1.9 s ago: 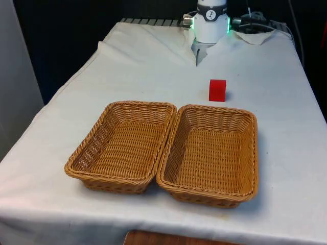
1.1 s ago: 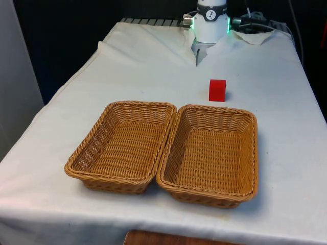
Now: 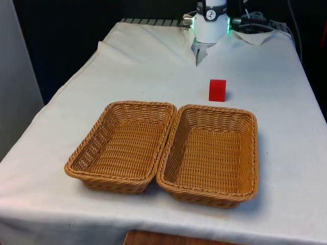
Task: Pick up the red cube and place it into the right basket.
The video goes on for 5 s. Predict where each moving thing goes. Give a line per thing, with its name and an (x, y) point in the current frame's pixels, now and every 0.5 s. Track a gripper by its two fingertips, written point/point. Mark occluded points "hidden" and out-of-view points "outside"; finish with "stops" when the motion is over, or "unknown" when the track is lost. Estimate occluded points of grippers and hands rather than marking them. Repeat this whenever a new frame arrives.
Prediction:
black two-finger gripper: (205, 14)/(241, 15) (202, 17)/(238, 17) (201, 21)/(236, 21) (203, 30)/(238, 30) (203, 39)/(238, 39) (204, 48)/(238, 48) (204, 56)/(237, 57) (200, 65)/(233, 66) (200, 73)/(232, 75) (201, 82)/(234, 84) (202, 89)/(234, 92)

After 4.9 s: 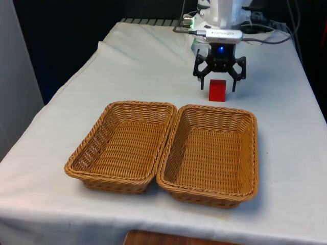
red cube: (218, 90) (218, 90) (219, 90) (220, 89) (222, 80) (226, 64) (228, 55) (227, 63) (225, 75) (218, 85) (204, 94)
black two-finger gripper: (202, 89)/(234, 91) (203, 91)/(234, 93) (207, 93)/(231, 95) (210, 93)/(228, 95) (212, 84)/(231, 85) (215, 69)/(235, 70) (217, 61)/(238, 61) (216, 69)/(238, 69) (214, 80)/(237, 81) (206, 90)/(230, 92) (192, 99)/(216, 101)

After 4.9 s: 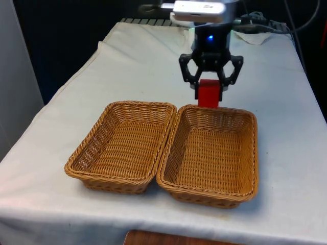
red cube: (209, 93) (186, 97) (164, 102) (144, 111) (136, 129) (134, 135) stops
black two-finger gripper: (197, 99)/(220, 101) (174, 102)/(197, 104) (152, 106)/(175, 108) (133, 115)/(156, 117) (123, 126)/(148, 128) (116, 124)/(151, 128) (125, 114)/(165, 116) (142, 100)/(183, 102) (161, 86)/(203, 87) (178, 73)/(221, 74) (186, 67)/(229, 67)

